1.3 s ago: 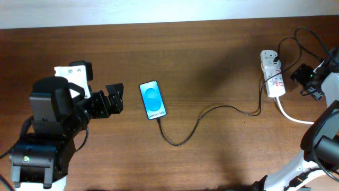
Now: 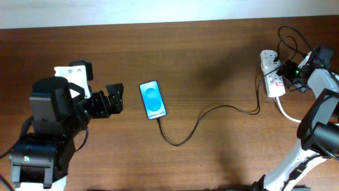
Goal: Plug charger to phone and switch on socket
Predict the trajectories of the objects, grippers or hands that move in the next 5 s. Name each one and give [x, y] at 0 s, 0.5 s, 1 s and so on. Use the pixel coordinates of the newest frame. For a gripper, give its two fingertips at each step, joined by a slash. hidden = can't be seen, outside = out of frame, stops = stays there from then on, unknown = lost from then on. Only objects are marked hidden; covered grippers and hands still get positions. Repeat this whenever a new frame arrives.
robot's left gripper: [91, 88]/[121, 86] [91, 88]/[121, 86] [91, 89]/[121, 86] [91, 89]/[121, 86] [91, 89]/[121, 86] [91, 89]/[121, 86] [91, 89]/[121, 86] [91, 90]/[121, 87] [91, 90]/[121, 87] [91, 90]/[121, 87] [76, 106]/[109, 106]
robot's right gripper: [278, 71]/[294, 82] [282, 72]/[299, 87] [286, 72]/[302, 87] [279, 70]/[296, 85] [278, 71]/[295, 85] [277, 72]/[294, 87] [313, 43]/[336, 62] [256, 122]/[289, 119] [233, 113]/[262, 106] [231, 118]/[258, 111] [231, 118]/[258, 111]

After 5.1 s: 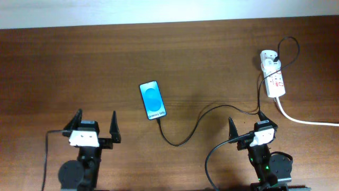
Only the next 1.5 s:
robot's left gripper: [81, 110]/[113, 111] [91, 120]/[120, 122] stops

